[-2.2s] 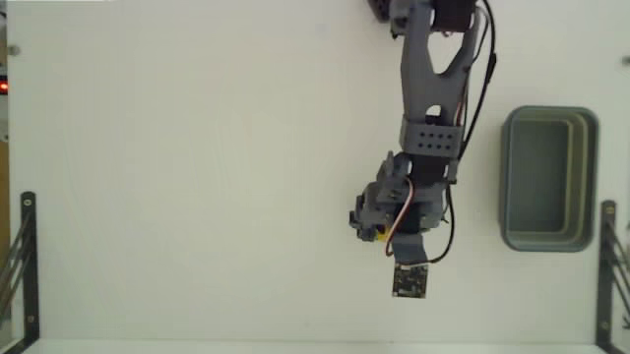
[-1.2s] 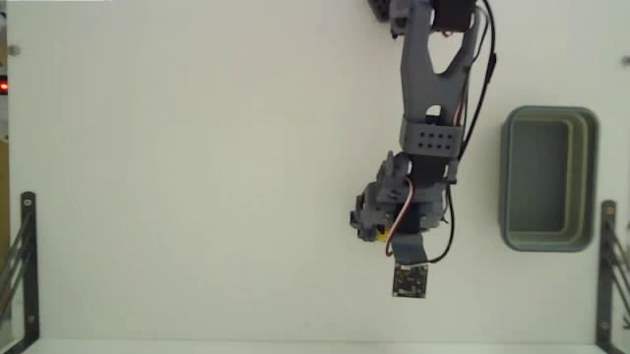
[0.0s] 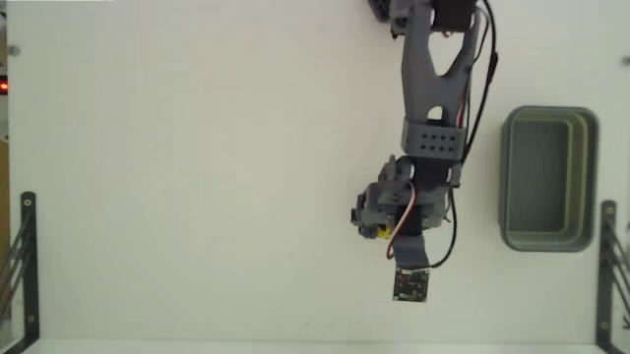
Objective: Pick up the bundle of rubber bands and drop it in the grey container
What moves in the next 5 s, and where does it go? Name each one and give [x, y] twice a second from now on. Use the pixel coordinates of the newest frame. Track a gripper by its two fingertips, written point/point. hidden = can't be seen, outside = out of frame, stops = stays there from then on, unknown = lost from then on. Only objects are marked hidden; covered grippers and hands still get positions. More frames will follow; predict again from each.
bundle of rubber bands: [386, 225] [388, 226] [390, 230] [393, 234] [395, 237] [403, 236] [424, 233] [464, 225] [503, 217] [534, 201] [552, 192]
gripper: [396, 248]/[397, 229] [397, 248]/[398, 229] [399, 252]/[400, 232] [403, 258]/[404, 237] [405, 261]/[406, 240] [409, 261]/[409, 240] [436, 260]/[434, 238] [482, 250]/[477, 229] [527, 234]/[518, 213] [564, 214]/[551, 195] [584, 203]/[569, 185]

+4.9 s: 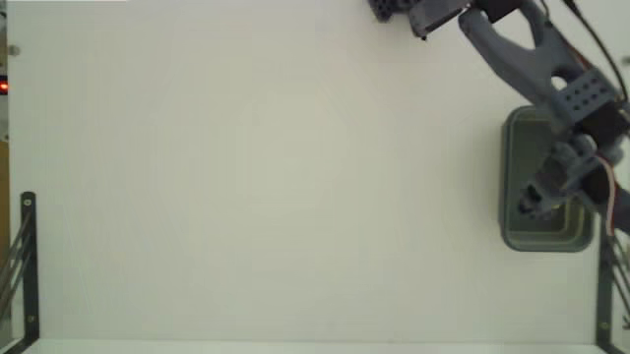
bundle of rubber bands: [551, 193] [554, 190] [547, 171] [540, 153] [536, 137] [544, 136] [552, 135] [556, 136] [554, 138] hidden [554, 139]
gripper: [581, 205]/[566, 187] [586, 202]/[571, 184] [586, 202]/[571, 184] [586, 202]/[571, 184] [589, 199]/[527, 124] [589, 199]/[527, 124] [589, 199]/[527, 124] [589, 199]/[527, 124] [583, 200]/[523, 125] [550, 200]/[500, 120] [504, 191]/[469, 107]

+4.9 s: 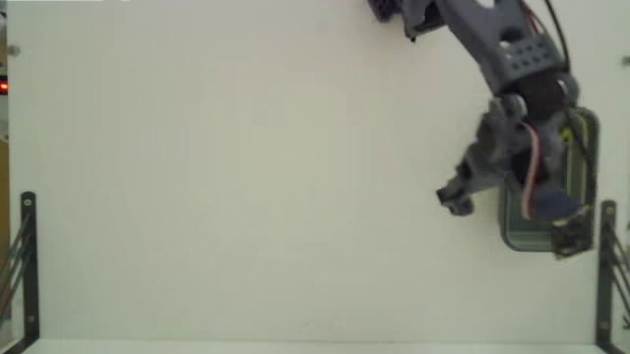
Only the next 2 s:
gripper: [515, 194]/[476, 111] [470, 179]/[448, 94] [440, 161]/[431, 79] [428, 153]/[424, 72] [429, 152]/[425, 72]

